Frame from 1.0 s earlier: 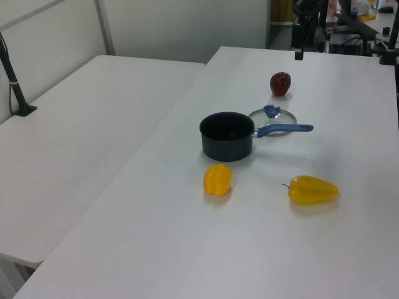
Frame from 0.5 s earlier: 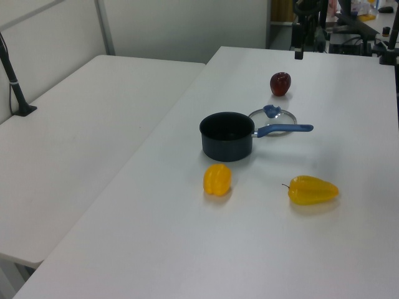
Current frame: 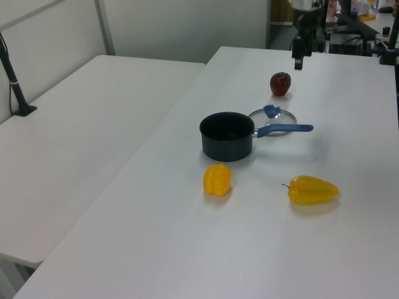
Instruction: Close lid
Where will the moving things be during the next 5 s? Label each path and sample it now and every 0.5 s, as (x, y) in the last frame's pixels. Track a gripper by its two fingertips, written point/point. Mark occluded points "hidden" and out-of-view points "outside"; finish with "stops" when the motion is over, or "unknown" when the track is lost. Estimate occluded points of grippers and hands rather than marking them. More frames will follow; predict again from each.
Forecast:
glass lid with blue knob: (272, 121) (272, 121) (273, 121) (273, 120) (275, 115) (274, 89) (254, 88) (232, 106) (228, 117) (229, 122) (229, 123)
gripper: (307, 57)/(298, 69) (293, 90)/(284, 103) (277, 103)/(268, 116) (273, 108)/(267, 115) (275, 107)/(269, 115) (275, 79)/(268, 87) (254, 73)/(247, 81) (231, 92)/(225, 101) (226, 104)/(221, 114) (227, 109)/(222, 119) (227, 109)/(222, 118)

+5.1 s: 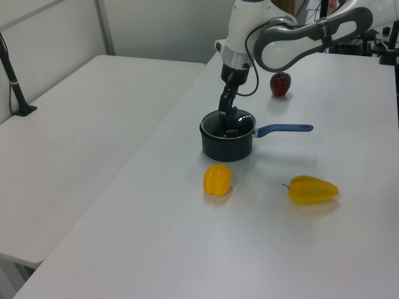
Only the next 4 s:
gripper: (227, 109)/(222, 118) (228, 109)/(222, 118) (227, 109)/(222, 118) (228, 109)/(222, 118) (225, 108)/(220, 118) (226, 110)/(221, 120) (229, 105)/(220, 119) (263, 77)/(255, 92) (305, 48)/(295, 63)

